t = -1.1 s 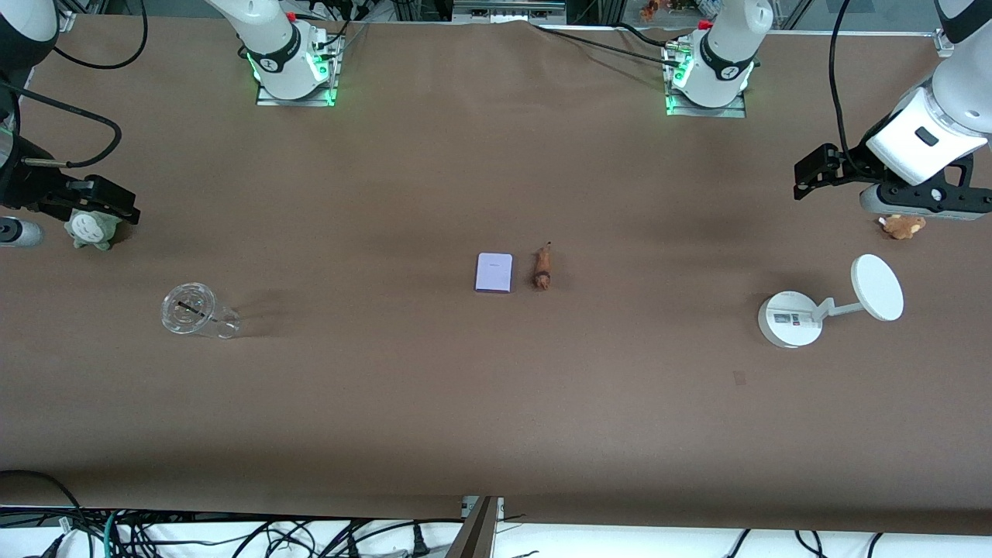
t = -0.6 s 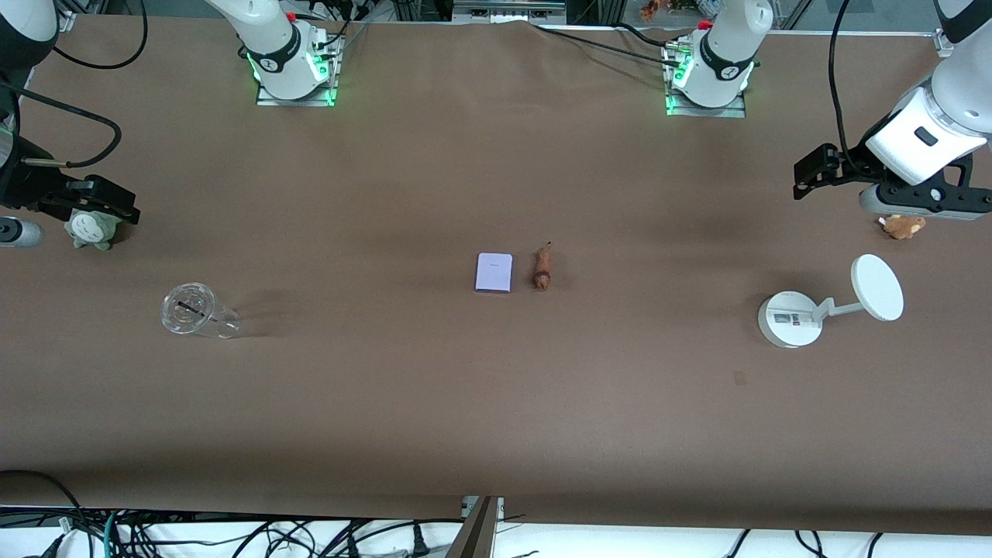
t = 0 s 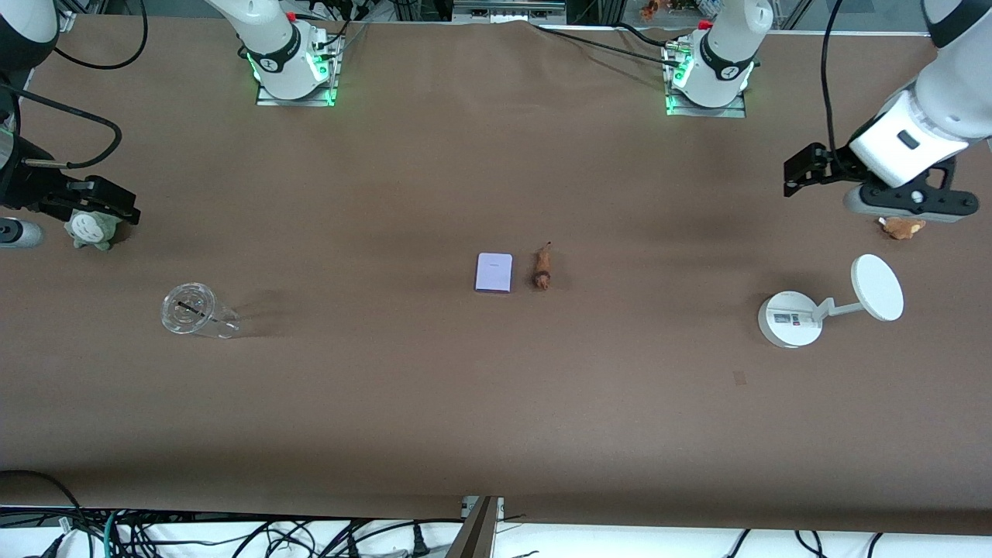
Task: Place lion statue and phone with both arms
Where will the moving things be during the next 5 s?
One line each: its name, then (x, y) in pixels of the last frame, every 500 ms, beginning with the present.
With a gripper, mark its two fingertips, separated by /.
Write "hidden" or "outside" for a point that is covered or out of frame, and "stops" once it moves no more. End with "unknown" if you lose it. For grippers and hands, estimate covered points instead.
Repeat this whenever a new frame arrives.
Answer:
robot's left gripper: (786, 191)/(846, 198) (722, 207)/(775, 218) (611, 237)/(659, 247) (535, 262)/(577, 271) (518, 265)/(557, 273) (530, 272)/(549, 275) (574, 277)/(591, 279) (679, 300)/(696, 302) (734, 320)/(752, 324) (737, 322)/(753, 326) (728, 321)/(758, 328)
robot's right gripper: (74, 216)/(136, 219) (96, 230)/(155, 233) (103, 234)/(160, 237) (106, 236)/(164, 239) (126, 243)/(183, 244) (217, 284)/(270, 282) (318, 296)/(365, 299) (395, 286)/(437, 292) (453, 268)/(493, 275) (476, 260)/(515, 265) (477, 258)/(516, 262)

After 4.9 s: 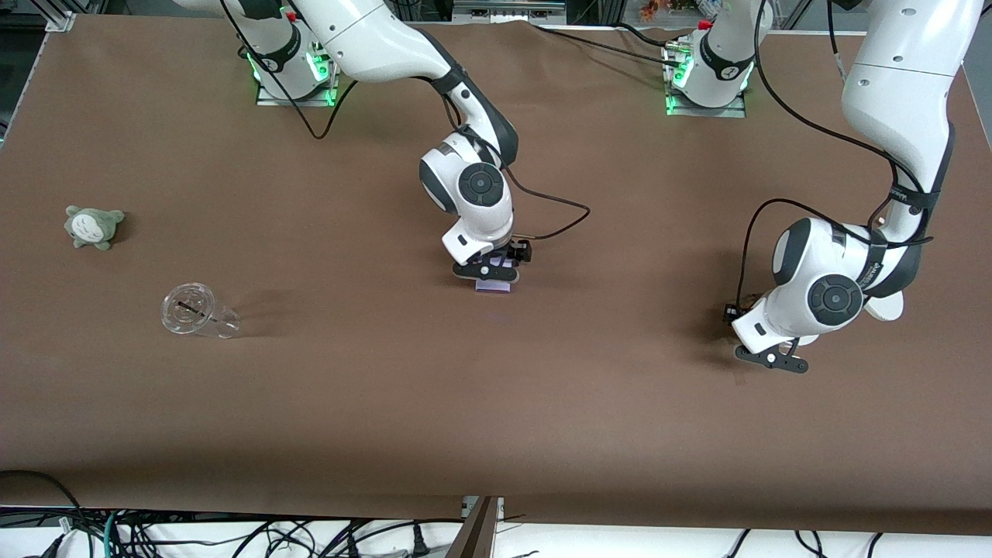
lavender folded phone: (494, 271) (494, 271) (493, 275) (468, 301) (394, 320) (320, 340) (299, 340) (292, 336) stops
robot's left gripper: (731, 321)/(756, 327) (728, 316)/(773, 327) (762, 303)/(819, 315) (815, 273)/(885, 282) (810, 253)/(877, 262) (815, 249)/(879, 256) (810, 226)/(874, 231) (807, 223)/(871, 229) (802, 219)/(865, 225) stops
robot's right gripper: (478, 257)/(516, 262) (477, 259)/(516, 263) (482, 263)/(515, 266) (451, 293)/(486, 295) (338, 330)/(375, 334) (287, 330)/(323, 333) (275, 325)/(310, 325) (271, 323)/(310, 322) (232, 337)/(278, 336) (152, 306)/(207, 304) (96, 259)/(157, 260)

